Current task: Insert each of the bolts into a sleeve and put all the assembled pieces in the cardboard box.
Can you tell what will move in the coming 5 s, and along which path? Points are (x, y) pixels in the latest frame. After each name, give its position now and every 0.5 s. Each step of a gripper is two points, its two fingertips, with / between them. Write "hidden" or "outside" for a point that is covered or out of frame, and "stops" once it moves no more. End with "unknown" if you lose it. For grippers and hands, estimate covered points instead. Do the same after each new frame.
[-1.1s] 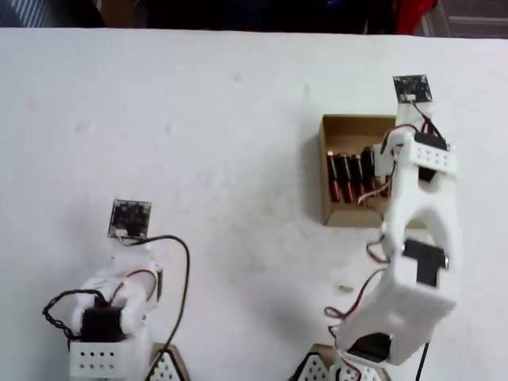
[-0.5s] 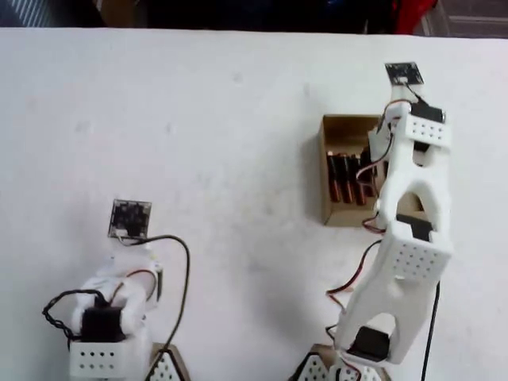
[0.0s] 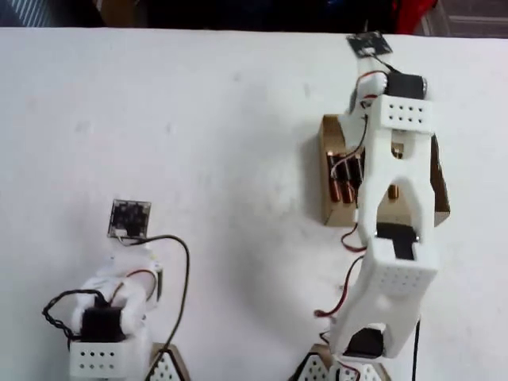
right gripper: (354, 143)/(391, 141) (344, 129)/(384, 128) (332, 148)/(376, 144) (327, 174)/(372, 169) (329, 198)/(371, 195) (338, 200)/(376, 202) (341, 206)/(376, 210) (333, 224)/(365, 223) (329, 237)/(358, 235) (328, 245)/(356, 244) (327, 261)/(353, 257)

